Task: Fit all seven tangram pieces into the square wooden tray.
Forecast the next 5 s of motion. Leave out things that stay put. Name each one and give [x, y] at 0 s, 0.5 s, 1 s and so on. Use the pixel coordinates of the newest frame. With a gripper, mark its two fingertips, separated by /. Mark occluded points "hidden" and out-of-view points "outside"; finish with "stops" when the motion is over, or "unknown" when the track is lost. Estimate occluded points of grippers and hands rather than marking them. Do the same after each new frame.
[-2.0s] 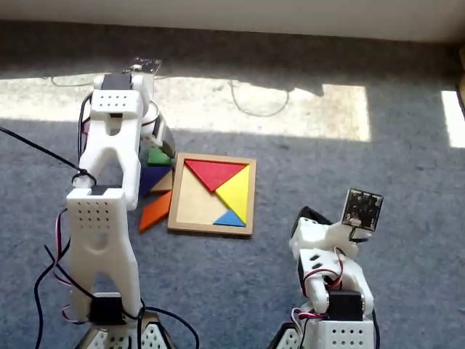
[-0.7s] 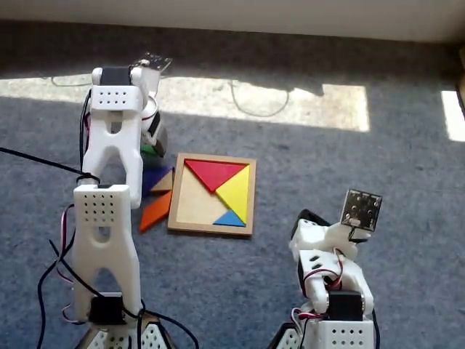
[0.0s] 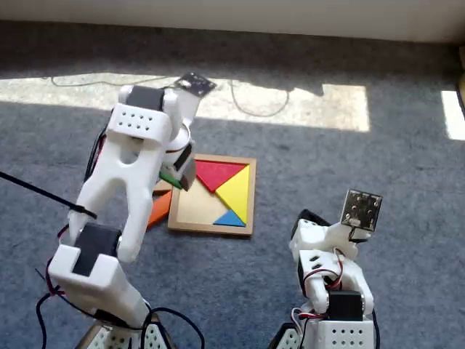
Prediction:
green square piece: [171, 175] hidden hidden [208, 206] [212, 206] stops
left gripper: [162, 174]/[187, 190] [179, 199]/[201, 213] [192, 208]/[213, 221] [196, 201]/[218, 213] [199, 202]/[219, 213] [200, 199]/[221, 209] [183, 185]/[214, 194] [132, 186]/[165, 190] [125, 204]/[154, 211] [137, 203]/[165, 215] [143, 203]/[168, 217]

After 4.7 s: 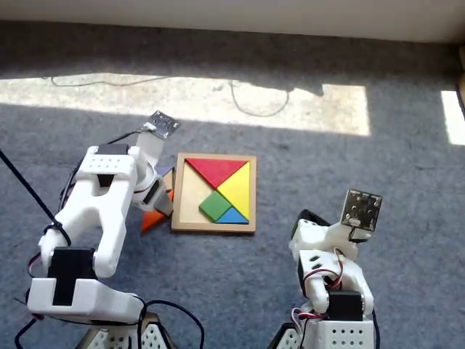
orange parallelogram piece: [157, 211] [155, 210] [154, 209] [153, 209] [159, 207] [169, 200] [181, 191] [187, 189] [193, 190] [191, 185] [190, 182]
left gripper: [142, 202]/[170, 216] [143, 203]/[167, 217] [143, 204]/[165, 218] [143, 205]/[162, 220] [151, 202]/[170, 216] [161, 196]/[181, 208] [172, 187]/[194, 196] [177, 184]/[201, 193] [179, 183]/[208, 192] [169, 176]/[194, 180] [166, 170]/[190, 172]

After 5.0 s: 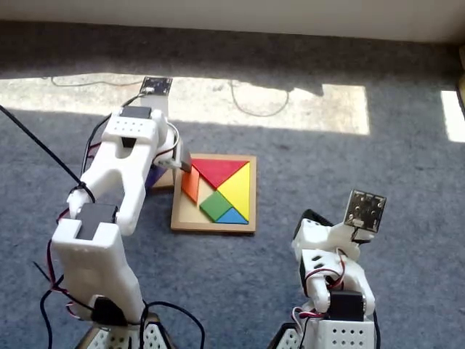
green square piece: [215, 207] [215, 207] [215, 207] [215, 207] [215, 207] [215, 207] [217, 207] [219, 207] [222, 207] [227, 207] [233, 207]
orange parallelogram piece: [190, 182] [190, 181] [190, 180] [190, 180] [190, 180] [191, 180] [191, 181] [193, 181] [195, 182] [200, 182] [207, 182]
small tan triangle piece: [165, 182] [165, 182] [165, 182] [165, 182] [165, 182] [165, 182] [165, 182] [165, 183] [166, 184] [170, 185] [175, 186]
square wooden tray: [214, 193] [214, 193] [214, 193] [214, 193] [214, 193] [215, 193] [215, 193] [217, 193] [220, 193] [226, 194] [232, 194]
large red triangle piece: [216, 170] [216, 170] [216, 170] [216, 170] [216, 170] [216, 170] [217, 170] [218, 170] [221, 170] [226, 170] [233, 171]
large yellow triangle piece: [238, 190] [238, 190] [238, 190] [238, 190] [238, 190] [239, 190] [239, 190] [241, 190] [244, 190] [249, 190] [255, 190]
small blue triangle piece: [232, 217] [232, 217] [232, 217] [232, 217] [232, 217] [232, 217] [233, 217] [235, 217] [239, 217] [245, 217] [251, 217]
left gripper: [166, 170]/[190, 172] [151, 173]/[178, 180] [133, 170]/[162, 178] [113, 164]/[143, 172] [118, 165]/[147, 176] [148, 172]/[173, 186] [151, 175]/[174, 189] [154, 177]/[175, 192] [157, 181]/[176, 197] [162, 183]/[181, 198] [168, 183]/[188, 196]

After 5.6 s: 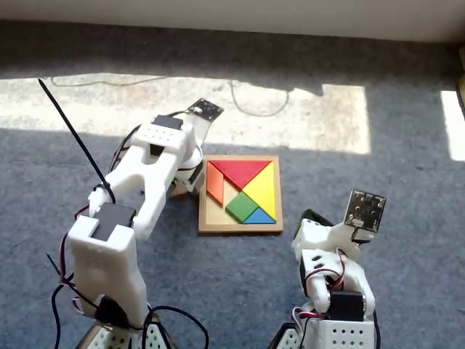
small tan triangle piece: [182, 188] [194, 187] [206, 186] [215, 186] [215, 187] [216, 188] [217, 189] [221, 190] [225, 190] [229, 190] [230, 190]
left gripper: [176, 183]/[196, 195] [187, 181]/[208, 192] [199, 180]/[220, 190] [209, 178]/[230, 188] [209, 179]/[233, 190] [209, 180]/[236, 192] [210, 182]/[241, 195] [220, 188]/[251, 201] [226, 193]/[257, 207] [232, 197]/[262, 213] [197, 173]/[229, 184]

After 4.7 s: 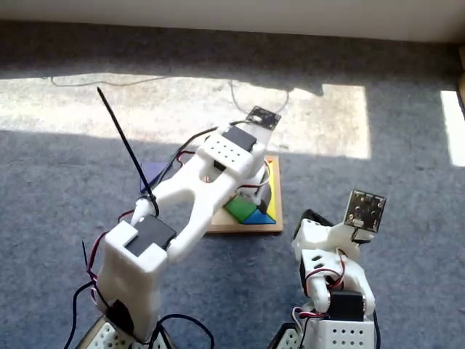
purple triangle piece: [150, 172] [150, 172] [151, 173] [151, 174] [158, 176] [172, 179] [201, 187] [216, 198] [216, 211] stops
left gripper: [234, 198]/[264, 214] [176, 165]/[207, 176] [140, 170]/[166, 185] [144, 168]/[166, 183] [152, 168]/[172, 181] [165, 171]/[186, 182] [193, 178]/[214, 187] [206, 191]/[227, 193] [201, 198]/[245, 182] [189, 188]/[210, 183] [177, 190]/[191, 186]

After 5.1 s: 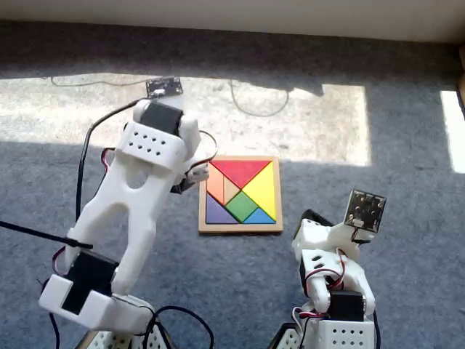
left gripper: [175, 192]/[188, 187] [173, 196]/[186, 193] [171, 200]/[184, 198] [166, 197]/[179, 196] [160, 193]/[171, 193] [155, 184]/[165, 183] [152, 182]/[161, 177] [148, 220]/[159, 218] [129, 236]/[139, 236] [129, 242]/[140, 242] [130, 242]/[141, 242]
right gripper: [303, 215]/[309, 210] [303, 215]/[309, 210] [303, 215]/[309, 210] [303, 215]/[309, 210] [303, 215]/[309, 210] [303, 215]/[309, 210] [303, 215]/[309, 210] [303, 215]/[309, 210] [302, 219]/[308, 214] [297, 237]/[303, 232] [294, 248]/[300, 245]

